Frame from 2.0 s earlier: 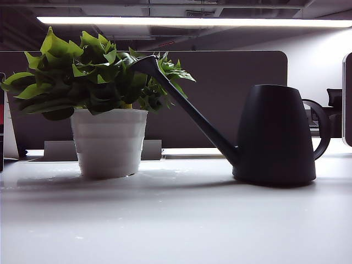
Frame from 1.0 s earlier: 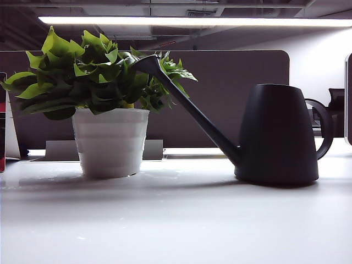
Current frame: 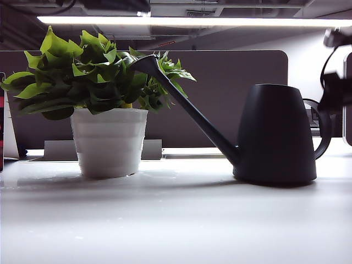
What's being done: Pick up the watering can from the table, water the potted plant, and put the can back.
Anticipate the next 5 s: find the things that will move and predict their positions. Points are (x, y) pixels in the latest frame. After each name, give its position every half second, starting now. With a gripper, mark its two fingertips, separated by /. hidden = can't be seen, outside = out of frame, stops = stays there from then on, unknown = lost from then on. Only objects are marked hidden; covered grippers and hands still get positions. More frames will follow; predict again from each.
black watering can: (265, 133) (265, 133) (267, 130) (265, 101) (256, 32) (244, 33) (244, 51) (245, 48) (244, 43) stops
robot's left gripper: (145, 7)/(148, 6) (144, 25)/(146, 24) (147, 35)/(150, 34) (145, 30)/(147, 28) outside (48, 0)/outside (67, 45)/(70, 45) (67, 45)/(70, 45) (66, 48)/(68, 47) stops
robot's right gripper: (315, 103)/(349, 96) (305, 139)/(337, 129) (310, 125)/(330, 121) (319, 121)/(322, 121) (298, 1)/(301, 1) outside (272, 16)/(274, 14) outside outside outside outside

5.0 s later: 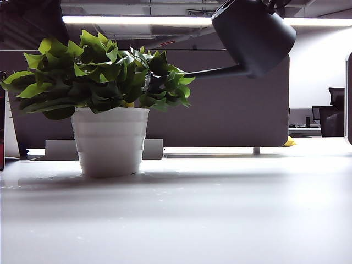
black watering can: (244, 42) (243, 40) (251, 28) (246, 28) (259, 19) (275, 57) (275, 101) (267, 113) (268, 126) (268, 130) (268, 133)
robot's left gripper: (66, 48)/(68, 47) (66, 48)/(68, 47) (63, 33)/(65, 33) outside outside outside outside outside stops
robot's right gripper: outside outside outside (280, 16)/(283, 16) outside (339, 49)/(343, 48) (332, 100)/(336, 100) (326, 104)/(329, 104) (325, 121)/(328, 121) (323, 122)/(327, 122) (312, 109)/(335, 109)

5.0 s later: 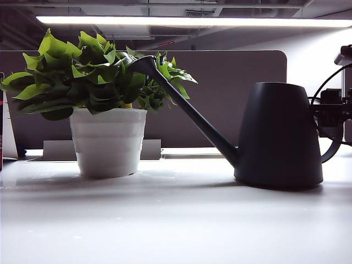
robot's right gripper: (312, 109)/(335, 110) (337, 97)/(340, 97) outside outside outside outside outside outside outside stops

